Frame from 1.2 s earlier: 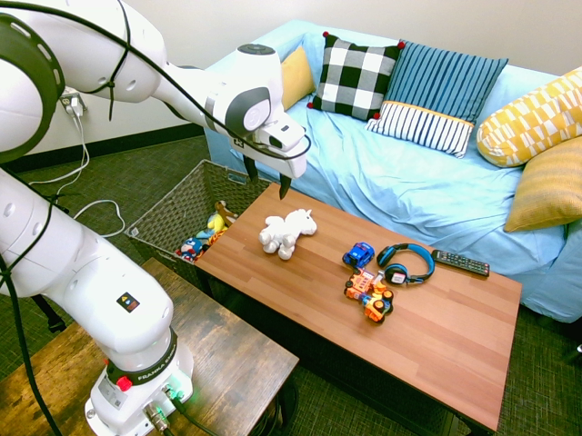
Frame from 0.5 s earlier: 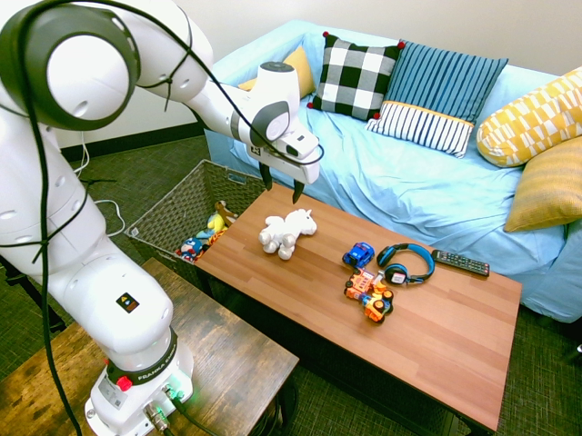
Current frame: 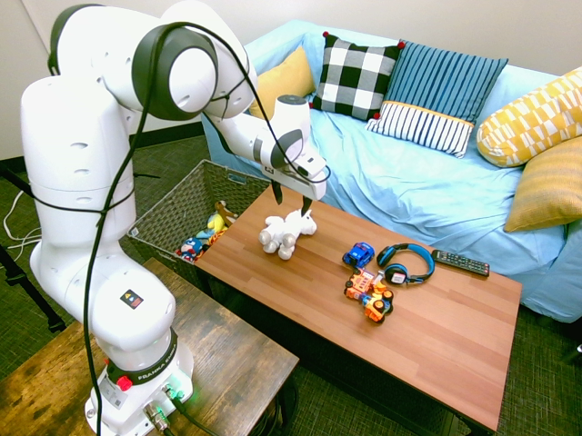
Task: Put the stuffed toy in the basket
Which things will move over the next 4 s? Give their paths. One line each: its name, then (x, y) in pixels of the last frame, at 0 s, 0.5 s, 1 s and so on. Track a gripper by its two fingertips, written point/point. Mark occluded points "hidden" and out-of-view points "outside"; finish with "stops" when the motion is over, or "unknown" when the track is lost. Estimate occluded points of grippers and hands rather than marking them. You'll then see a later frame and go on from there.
white stuffed animal: (286, 233) (286, 233) (286, 233) (286, 233) (274, 225) (250, 210) (226, 195) (208, 202) (195, 214)
gripper: (304, 216)/(283, 204) (305, 228)/(285, 217) (306, 231)/(287, 221) (305, 234)/(286, 224) (301, 233)/(291, 227) (291, 214)/(288, 212) (245, 184)/(242, 184) (205, 200)/(202, 200) (204, 207)/(201, 207)

